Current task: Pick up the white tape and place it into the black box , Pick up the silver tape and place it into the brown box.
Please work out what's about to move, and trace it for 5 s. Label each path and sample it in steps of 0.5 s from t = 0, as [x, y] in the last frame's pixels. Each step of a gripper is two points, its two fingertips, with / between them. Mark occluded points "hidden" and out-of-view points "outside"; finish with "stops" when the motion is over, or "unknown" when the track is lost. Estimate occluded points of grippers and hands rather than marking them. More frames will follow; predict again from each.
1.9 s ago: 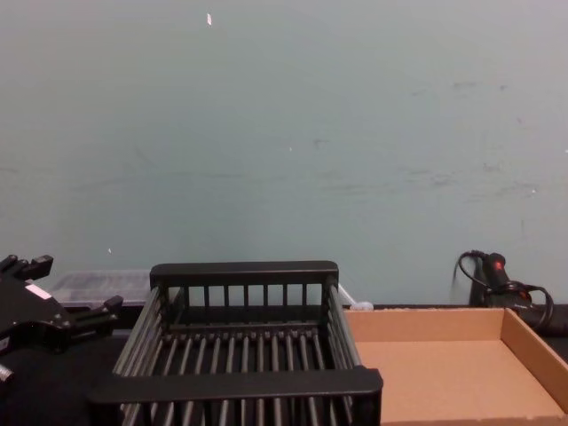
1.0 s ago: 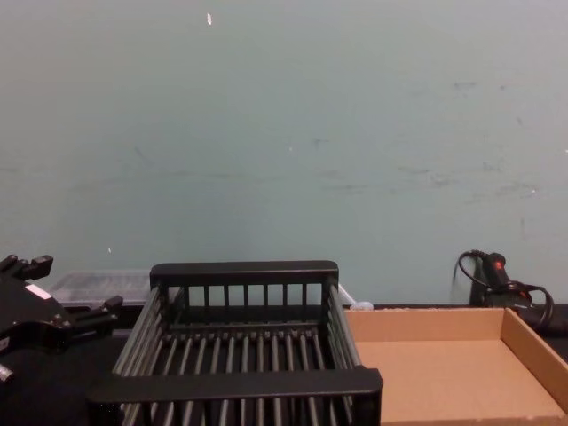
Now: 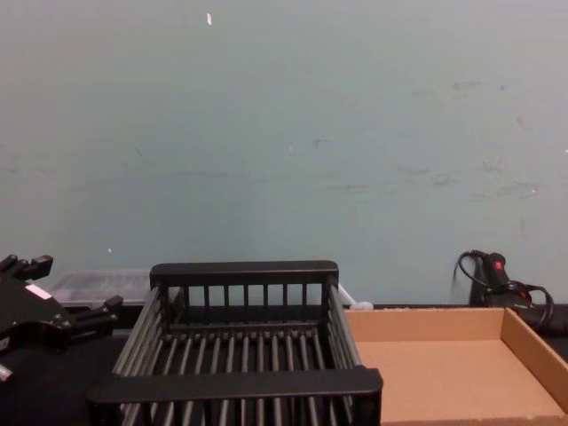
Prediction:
white tape roll: hidden hidden hidden hidden [566, 396] [524, 342] [439, 314] [370, 297] [324, 289] [298, 288] [300, 306]
right gripper: outside outside outside outside outside [535, 313]/[542, 308] [451, 286]/[458, 280] [385, 270]/[391, 265] [340, 263]/[347, 258] [315, 261]/[321, 256] [315, 262]/[323, 256]

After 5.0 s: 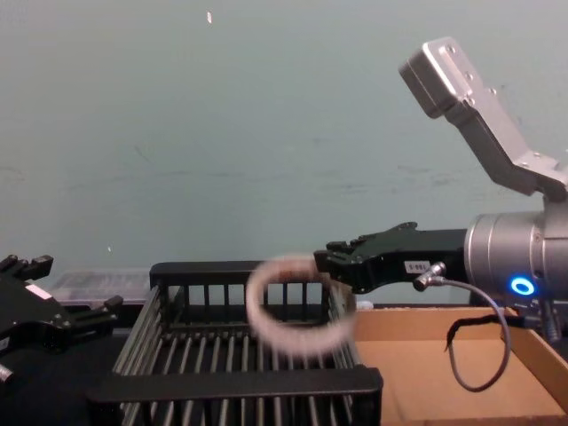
white tape roll: [300, 306] [288, 395] stops
right gripper: [315, 262]/[323, 256] [303, 270]/[339, 245] [303, 272]/[354, 238] [320, 263]/[375, 231] [388, 277]/[441, 242] [450, 372]/[500, 328] [456, 420]/[507, 405] outside outside outside outside

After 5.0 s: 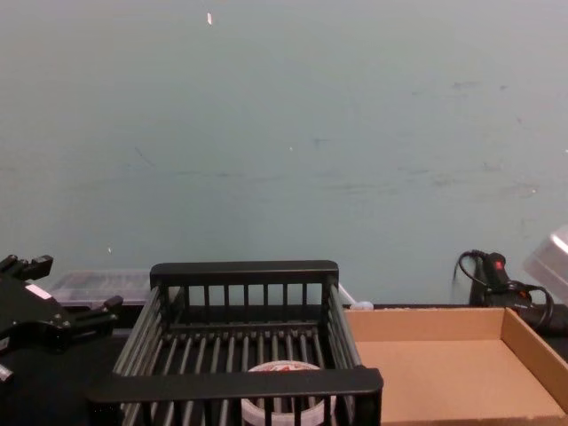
silver tape roll: hidden hidden hidden hidden hidden [458, 412] [479, 357] [486, 345] [486, 358] [482, 384] [481, 390]
right gripper: outside outside outside outside outside [463, 409]/[471, 407] [480, 338]/[487, 333] [488, 328]/[494, 324] [490, 328]/[500, 322] [481, 330]/[511, 318] [470, 334]/[525, 312]

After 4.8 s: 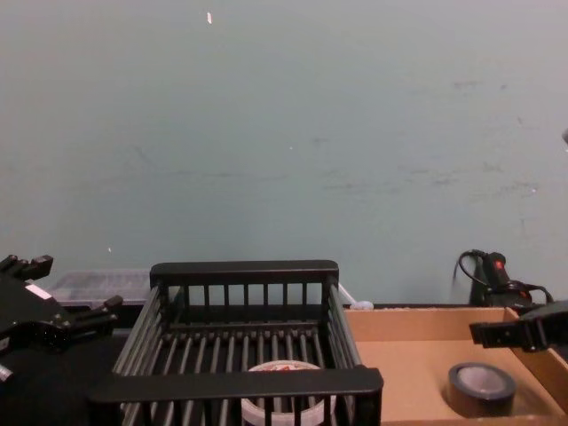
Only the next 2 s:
right gripper: [472, 334]/[522, 313] [466, 335]/[531, 309] [483, 314]/[548, 283] [502, 316]/[557, 286] [522, 317]/[565, 289]

